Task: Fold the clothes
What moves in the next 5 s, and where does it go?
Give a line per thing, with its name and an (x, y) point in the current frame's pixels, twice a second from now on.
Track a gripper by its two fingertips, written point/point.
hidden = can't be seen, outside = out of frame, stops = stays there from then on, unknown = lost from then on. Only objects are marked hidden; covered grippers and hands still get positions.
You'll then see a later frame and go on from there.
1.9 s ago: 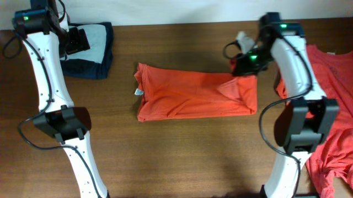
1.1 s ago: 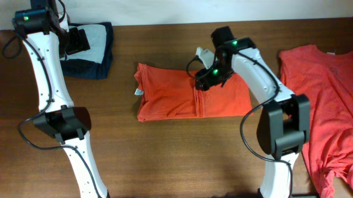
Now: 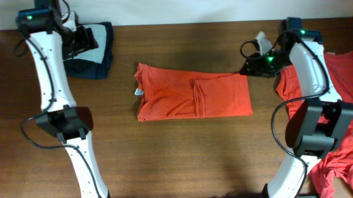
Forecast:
orange-red shirt: (193, 93) (193, 93) (193, 93) (223, 90) (236, 82) (220, 82) (205, 85) stops
robot's left gripper: (81, 53)/(100, 46) (118, 49)/(138, 47) (118, 49)/(139, 47) (118, 50)/(139, 48) (115, 48)/(138, 46) (113, 46)/(136, 44) (109, 45)/(132, 43) (135, 37)/(147, 37) (186, 57)/(186, 57) (181, 72)/(181, 72) (177, 68)/(177, 68)
robot's right gripper: (241, 73)/(251, 75) (240, 90)/(250, 91) (238, 94)/(240, 94) (268, 87)/(268, 87) (282, 63)/(282, 63) (223, 63)/(223, 63) (181, 84)/(189, 79) (212, 62)/(216, 61) (213, 82)/(213, 82) (210, 94)/(210, 94) (213, 105)/(213, 105)

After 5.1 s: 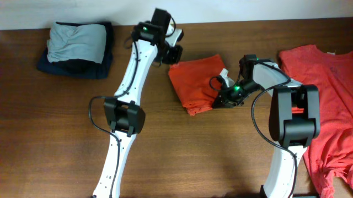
robot's left gripper: (178, 60)/(178, 60) (191, 74)/(191, 74) (195, 95)/(195, 95) (195, 93)/(195, 93) (195, 66)/(195, 66) (192, 73)/(192, 73) (194, 58)/(194, 58) (161, 73)/(181, 71) (170, 83)/(193, 83) (181, 81)/(195, 82) (189, 81)/(192, 81)
robot's right gripper: (213, 106)/(213, 106) (219, 65)/(219, 65) (216, 67)/(216, 67) (214, 62)/(214, 62) (213, 88)/(213, 88) (212, 104)/(212, 104) stops

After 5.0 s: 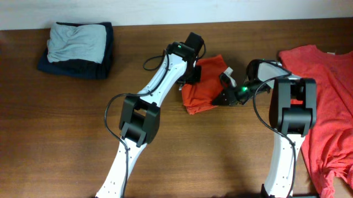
orange-red shirt: (207, 84) (197, 76) (158, 48) (107, 28) (81, 35) (70, 42) (68, 47) stops
robot's left gripper: (189, 81)/(192, 81) (180, 67)/(183, 68) (149, 35)/(153, 35) (97, 14)/(101, 13) (48, 33)/(52, 31) (51, 42)/(53, 39) (44, 54)/(62, 37) (70, 9)/(70, 9) (98, 37)/(98, 37) (92, 10)/(92, 10) (44, 28)/(71, 11)
robot's right gripper: (213, 103)/(213, 103) (256, 70)/(266, 74) (265, 83)/(282, 85) stops

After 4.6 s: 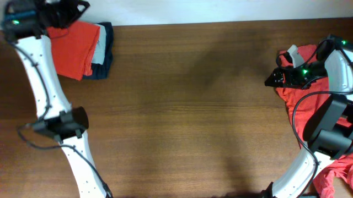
robot's left gripper: (86, 3)/(86, 3) (38, 30)/(70, 11) (35, 31)/(67, 12) stops
robot's right gripper: (265, 84)/(283, 85) (265, 84)/(283, 85) (265, 84)/(283, 85) (265, 84)/(283, 85) (262, 82)/(280, 82) (242, 81)/(267, 58) outside/(306, 167) (237, 158)/(266, 132) (237, 122)/(267, 110) (242, 121)/(270, 118) (243, 121)/(271, 118)

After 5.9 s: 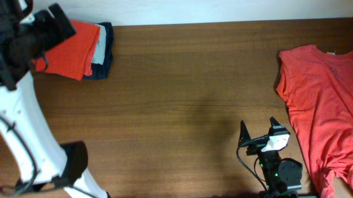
robot's left gripper: (34, 42)/(67, 22) (50, 116)/(84, 96) (79, 126)/(105, 111) (97, 140)/(119, 128) (99, 143)/(121, 132) (98, 146)/(120, 135) (98, 132)/(124, 130) (90, 126)/(120, 126) stops

